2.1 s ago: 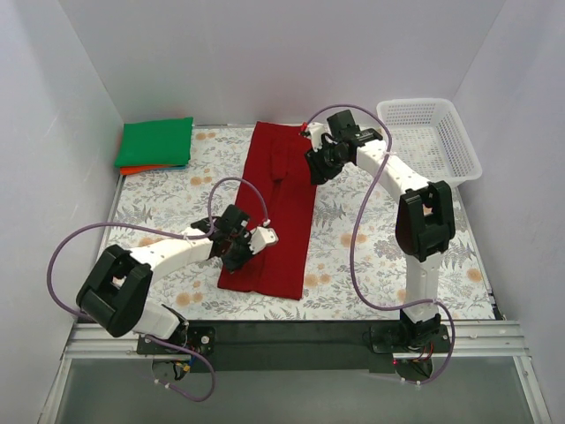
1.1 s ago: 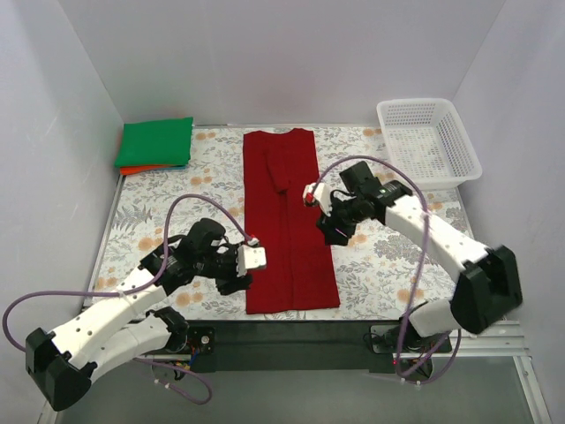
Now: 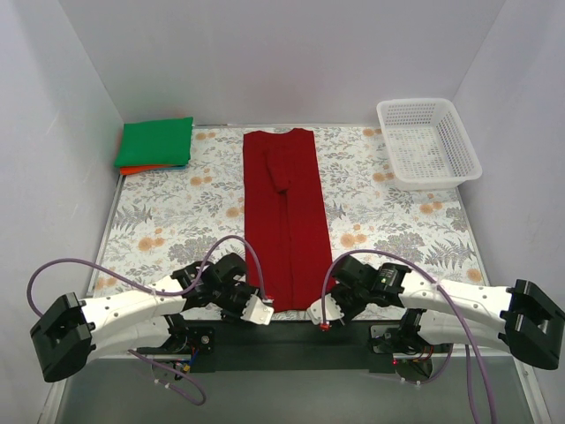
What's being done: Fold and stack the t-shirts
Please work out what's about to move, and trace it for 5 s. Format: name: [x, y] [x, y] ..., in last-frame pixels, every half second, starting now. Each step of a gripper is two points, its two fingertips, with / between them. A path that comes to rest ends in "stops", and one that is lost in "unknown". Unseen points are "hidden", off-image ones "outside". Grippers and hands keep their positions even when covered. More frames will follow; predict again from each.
dark red t-shirt: [287, 223] [286, 223] [285, 217] [283, 202] [283, 196] [283, 190] [282, 190] [282, 190] [282, 190] [279, 184] [279, 210]
robot's left gripper: [248, 314]/[249, 327] [251, 319]/[251, 319] [256, 302]/[256, 302] [252, 250]/[252, 250] [252, 215]/[252, 215] [250, 204]/[250, 204] [243, 193]/[250, 200] [250, 248]/[257, 256] [252, 250]/[257, 255] [251, 240]/[251, 240] [247, 250]/[247, 250]
robot's right gripper: [341, 310]/[333, 298] [332, 301]/[332, 301] [329, 283]/[329, 283] [328, 244]/[328, 244] [324, 208]/[324, 208] [319, 194]/[319, 194] [326, 195]/[325, 176] [321, 239]/[319, 226] [322, 243]/[321, 235] [321, 224]/[321, 224] [324, 230]/[324, 230]

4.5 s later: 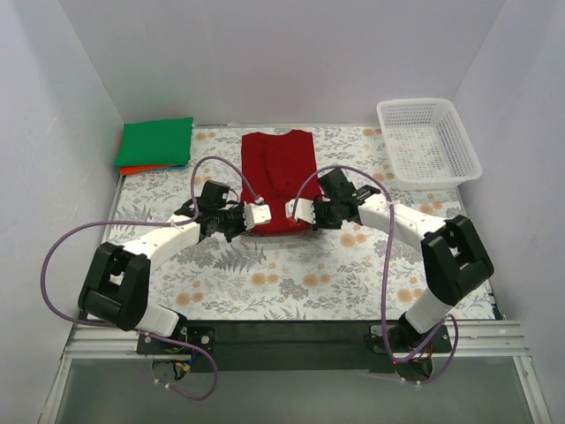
dark red t-shirt: [279, 184] [280, 213] [280, 229] [280, 223] [281, 244] [282, 270] stops
robot's left gripper: [251, 238]/[251, 238] [246, 253]/[246, 253] [243, 258]/[243, 258] [249, 217]/[249, 217] [251, 243]/[251, 243] [250, 261]/[254, 265] [280, 262]/[284, 267] [281, 266]/[283, 269] [284, 260]/[284, 260] [282, 242]/[282, 242] [277, 269]/[277, 269]
robot's right gripper: [321, 221]/[321, 221] [324, 235]/[324, 235] [325, 242]/[325, 242] [317, 207]/[317, 207] [320, 234]/[320, 234] [313, 245]/[314, 239] [288, 234]/[289, 233] [277, 239]/[277, 239] [278, 254]/[279, 254] [279, 256]/[279, 255] [283, 240]/[285, 238]

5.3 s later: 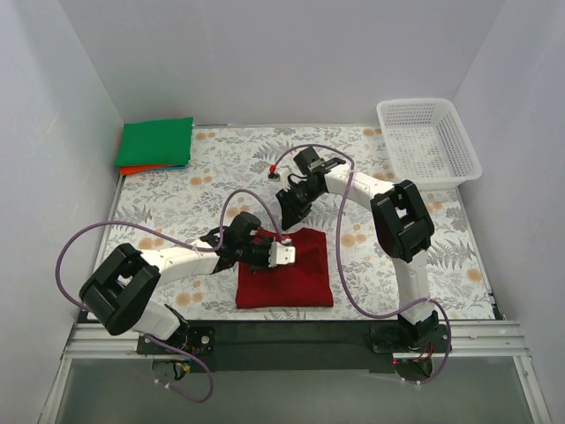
dark red t-shirt: [284, 269] [288, 276] [288, 279] [287, 273] [286, 269] [286, 269] [286, 269] [286, 269] [286, 269] [286, 260] [286, 253]
robot's left gripper: [278, 272]/[278, 272] [280, 279]/[280, 279] [284, 262]/[284, 262] [285, 239]/[285, 239] [285, 239]/[285, 239] [278, 248]/[279, 249] [259, 213]/[265, 216] [245, 237]/[252, 233] [251, 237]/[256, 233] [245, 227]/[245, 227] [242, 229]/[242, 229]
robot's right gripper: [282, 229]/[285, 226] [283, 248]/[283, 247] [282, 263]/[282, 262] [283, 263]/[283, 263] [284, 254]/[285, 252] [288, 236]/[292, 229] [321, 204]/[330, 196] [319, 231]/[327, 226] [320, 237]/[325, 234] [327, 226]/[327, 226] [327, 217]/[327, 217]

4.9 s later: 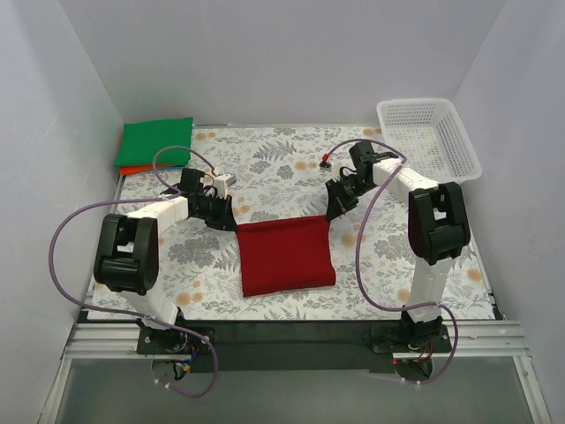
dark red t-shirt: [286, 255] [286, 247] [287, 241] [286, 234] [283, 223] stops
robot's left gripper: [242, 229]/[242, 229] [239, 213]/[244, 210] [259, 222]/[262, 218] [260, 215]/[262, 212] [278, 227]/[279, 226] [267, 245]/[267, 245] [260, 212]/[261, 210] [260, 198]/[261, 196] [243, 189]/[244, 186] [277, 189]/[277, 187] [255, 188]/[256, 183]
robot's right gripper: [328, 218]/[328, 218] [321, 200]/[332, 194] [296, 228]/[300, 225] [295, 228]/[300, 226] [292, 236]/[293, 235] [300, 258]/[301, 259] [297, 208]/[300, 205] [301, 201]/[304, 202] [311, 186]/[314, 187] [281, 189]/[282, 189] [301, 187]/[302, 188]

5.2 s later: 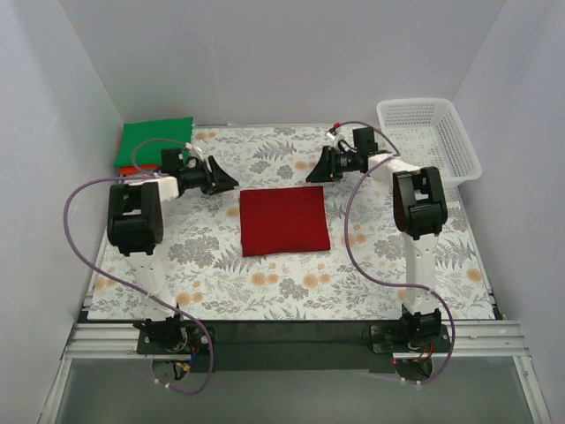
dark red t-shirt: [284, 221] [284, 221] [284, 221] [284, 221] [284, 221] [281, 221] [276, 224] [275, 224] [271, 223] [251, 184] [227, 152]
robot's left gripper: [238, 185]/[239, 177] [184, 161]/[195, 143] [191, 216]/[198, 191] [191, 217]/[197, 191] [205, 230]/[207, 203] [234, 230]/[234, 202] [247, 217]/[246, 197] [250, 210]/[250, 197] [251, 201]/[251, 201] [235, 159]/[235, 158] [210, 126]/[210, 125]
robot's right gripper: [305, 178]/[311, 179] [278, 190]/[286, 181] [246, 258]/[249, 246] [246, 257]/[248, 250] [248, 247]/[248, 247] [240, 232]/[240, 232] [236, 226]/[236, 226] [236, 226]/[236, 226] [235, 227]/[239, 219] [282, 195]/[299, 179] [290, 201]/[307, 185]

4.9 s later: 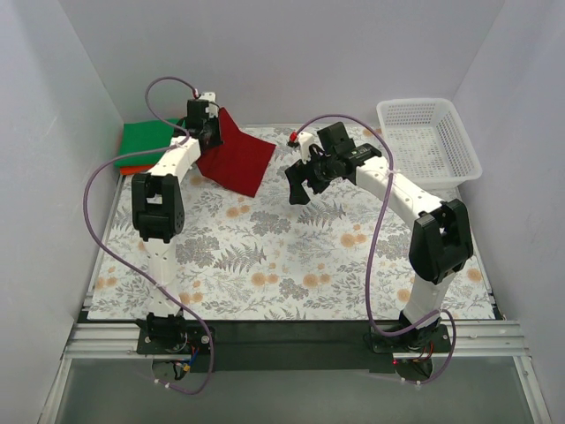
dark red t-shirt: [234, 156] [212, 143] [200, 133] [195, 124] [187, 121] [177, 124] [167, 132] [162, 138] stops
robot's left gripper: [221, 137]/[222, 136] [198, 116]/[199, 116] [196, 111]/[197, 110] [193, 102]/[193, 101] [189, 98]/[190, 98] [164, 98]/[165, 97] [150, 111]/[151, 111] [137, 122]/[138, 121] [112, 116]/[137, 111] [130, 87]/[157, 75] [200, 194]/[219, 176]
robot's right gripper: [290, 200]/[307, 184] [290, 202]/[307, 186] [290, 202]/[307, 186] [289, 202]/[306, 187] [288, 204]/[305, 190] [288, 206]/[305, 191] [288, 209]/[304, 195] [288, 210]/[304, 196] [288, 209]/[305, 195] [341, 168]/[362, 158] [366, 210]/[388, 201]

